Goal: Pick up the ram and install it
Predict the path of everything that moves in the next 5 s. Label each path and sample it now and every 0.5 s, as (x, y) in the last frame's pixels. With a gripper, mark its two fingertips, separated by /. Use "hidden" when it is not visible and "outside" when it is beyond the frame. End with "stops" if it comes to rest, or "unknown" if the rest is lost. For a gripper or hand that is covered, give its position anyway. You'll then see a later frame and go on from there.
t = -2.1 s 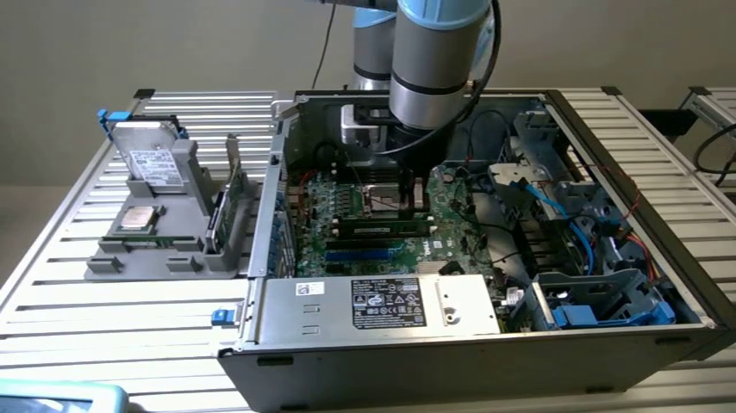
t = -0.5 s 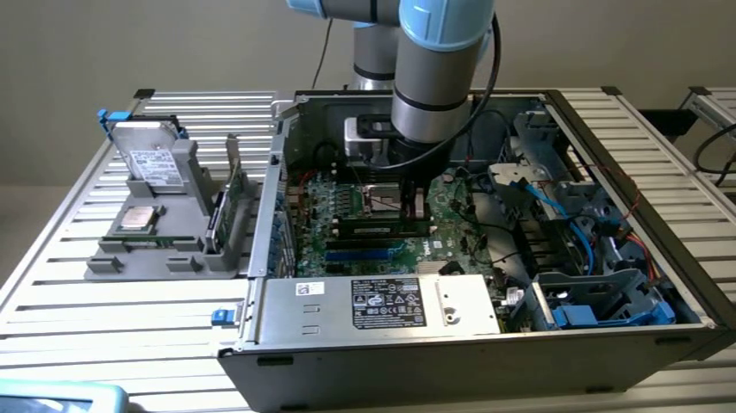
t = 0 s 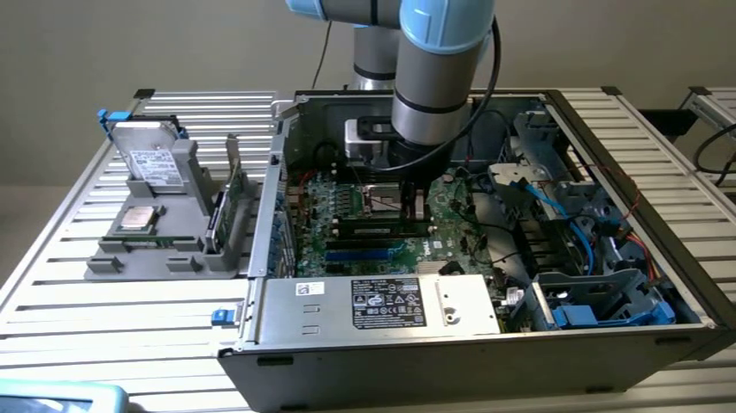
gripper: (406, 224)/(406, 224) (406, 220)/(406, 220) (406, 216)/(406, 216) (398, 216)/(398, 216) (388, 216)/(388, 217) (378, 217)/(378, 217) (374, 217)/(374, 218) (370, 218)/(370, 218) stops

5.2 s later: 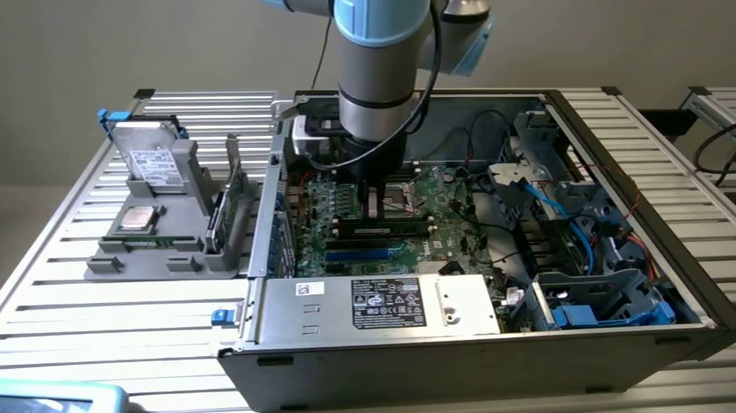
gripper: (368, 222)/(368, 222) (368, 223)/(368, 223) (368, 224)/(368, 224) (368, 224)/(368, 225) (368, 225)/(368, 225) (368, 224)/(368, 224) (368, 221)/(368, 221) (369, 215)/(369, 215) (373, 210)/(373, 210) (383, 208)/(383, 208) (389, 203)/(389, 204)

